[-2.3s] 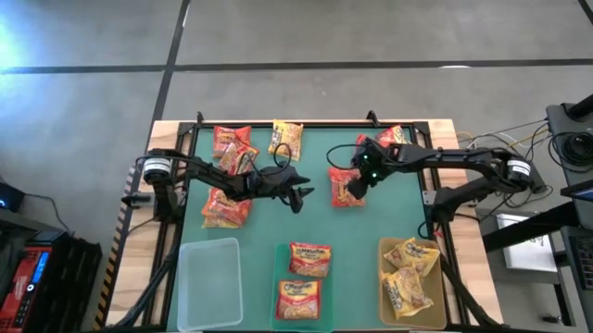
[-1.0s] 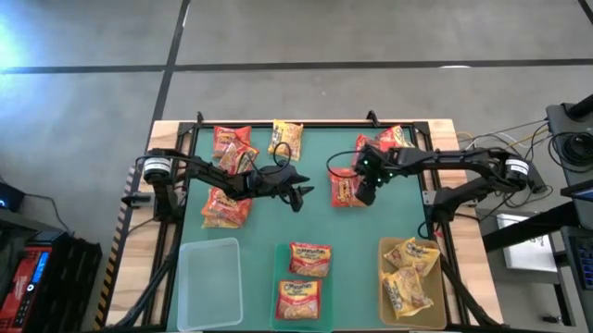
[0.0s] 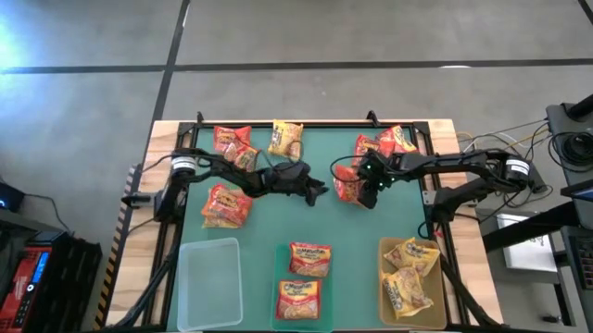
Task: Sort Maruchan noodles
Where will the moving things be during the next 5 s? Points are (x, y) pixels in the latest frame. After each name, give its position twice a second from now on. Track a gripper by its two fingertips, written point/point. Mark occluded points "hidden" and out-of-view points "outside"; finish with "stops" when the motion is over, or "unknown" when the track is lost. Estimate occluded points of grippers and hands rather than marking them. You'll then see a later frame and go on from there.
robot's left gripper: (325, 184)/(329, 188) (329, 183)/(333, 187) (329, 180)/(333, 183) (330, 180)/(334, 183) (329, 175)/(338, 179) (336, 176)/(345, 178) (337, 179)/(345, 181) (339, 181)/(344, 183) stops
robot's right gripper: (360, 192)/(363, 186) (359, 192)/(362, 186) (359, 191)/(362, 185) (359, 191)/(361, 185) (359, 191)/(361, 185) (358, 191)/(361, 185) (357, 190)/(360, 185) (357, 190)/(360, 185) (356, 190)/(359, 184) (359, 185)/(361, 179) (360, 178)/(363, 172)

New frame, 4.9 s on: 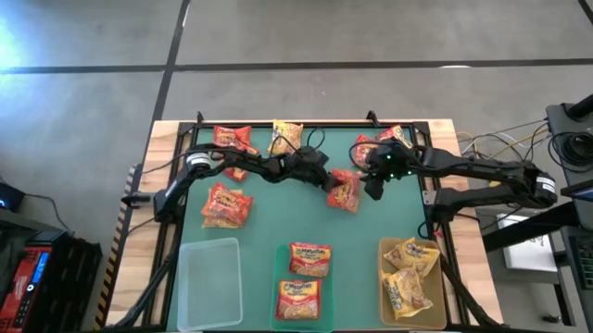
red ramen packet: (345, 191) (343, 196) (337, 198) (314, 201) (280, 204) (237, 212) (219, 230) (208, 251) (206, 253) stops
robot's left gripper: (340, 182)/(342, 183) (342, 187)/(342, 188) (339, 187)/(339, 187) (322, 191)/(322, 191) (287, 192)/(287, 193) (241, 207)/(242, 208) (217, 229)/(217, 230) (214, 244)/(214, 245) (207, 248)/(208, 248) (205, 243)/(207, 247) (214, 223)/(219, 233)

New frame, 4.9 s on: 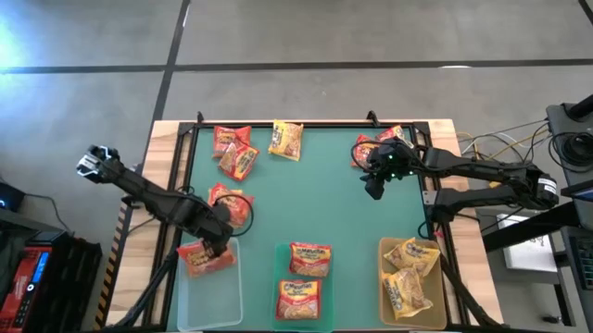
red ramen packet: (227, 204) (227, 204) (227, 204) (228, 204) (238, 206) (251, 205) (254, 206) (258, 208) (264, 211) (271, 219) (282, 211)
robot's left gripper: (211, 228)/(216, 237) (208, 196)/(218, 204) (213, 196)/(225, 200) (211, 195)/(224, 198) (221, 195)/(233, 200) (224, 192)/(237, 198) (231, 192)/(243, 197) (246, 194)/(255, 200) (250, 201)/(257, 209) (247, 224)/(249, 234) (255, 232)/(259, 242)
robot's right gripper: (360, 178)/(363, 172) (360, 178)/(363, 172) (360, 178)/(363, 172) (360, 178)/(363, 172) (360, 178)/(363, 172) (360, 178)/(363, 172) (360, 178)/(363, 172) (360, 178)/(363, 172) (360, 178)/(363, 172) (358, 174)/(361, 168) (349, 165)/(353, 160)

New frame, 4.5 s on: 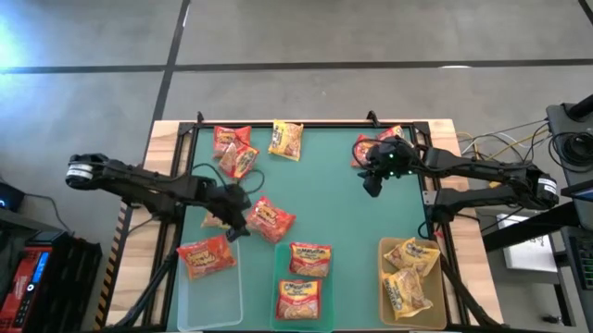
red ramen packet: (271, 219) (282, 211) (293, 202) (300, 197) (298, 197) (297, 197) (298, 197) (298, 197) (300, 198) stops
robot's left gripper: (247, 224)/(249, 234) (255, 232)/(259, 242) (278, 215)/(281, 226) (283, 206)/(287, 215) (272, 195)/(279, 202) (271, 192)/(278, 198) (272, 189)/(278, 195) (273, 185)/(280, 190) (281, 189)/(287, 192) (288, 192)/(293, 196) (292, 193)/(296, 196)
robot's right gripper: (358, 174)/(361, 168) (349, 165)/(353, 160) (348, 163)/(352, 159) (345, 168)/(349, 164) (325, 189)/(328, 184) (316, 201)/(318, 196) (315, 205)/(318, 201) stops

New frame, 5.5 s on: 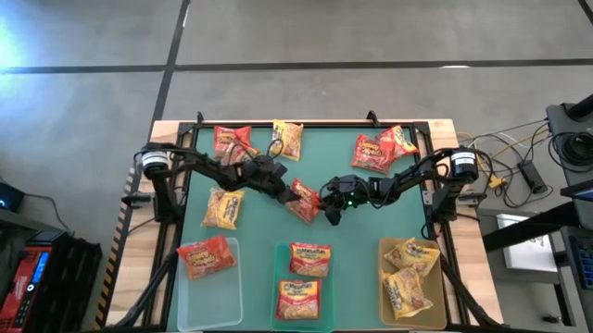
red ramen packet: (304, 201) (305, 204) (307, 206) (308, 204) (295, 205) (263, 215) (230, 235) (202, 257) (205, 268) (214, 295) (214, 295)
robot's left gripper: (296, 196)/(300, 199) (299, 201)/(302, 205) (300, 203)/(301, 204) (302, 203)/(302, 203) (297, 197)/(297, 197) (259, 208)/(259, 208) (216, 237)/(216, 237) (205, 253)/(205, 253) (201, 256)/(202, 258) (212, 229)/(214, 233) (226, 190)/(230, 193)
robot's right gripper: (319, 207)/(321, 202) (319, 207)/(321, 202) (326, 207)/(328, 202) (329, 202)/(330, 196) (330, 202)/(332, 197) (331, 203)/(333, 197) (331, 199)/(333, 194) (331, 199)/(333, 194) (331, 199)/(333, 194) (331, 199)/(333, 194) (338, 183)/(342, 178)

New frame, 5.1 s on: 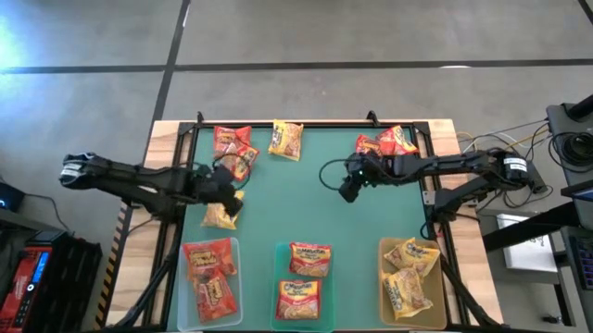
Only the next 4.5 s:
red ramen packet: (372, 154) (372, 154) (372, 154) (371, 156) (355, 180) (339, 201) stops
robot's left gripper: (232, 187)/(235, 190) (257, 180)/(260, 184) (287, 193)/(288, 198) (300, 208)/(300, 213) (307, 209)/(307, 213) (309, 211)/(309, 215) (312, 207)/(312, 215) (318, 190)/(321, 198) (317, 188)/(321, 197) (322, 194)/(326, 204)
robot's right gripper: (343, 179)/(347, 173) (365, 166)/(371, 162) (371, 161)/(377, 157) (372, 167)/(378, 164) (361, 187)/(365, 181) (348, 213)/(349, 207) stops

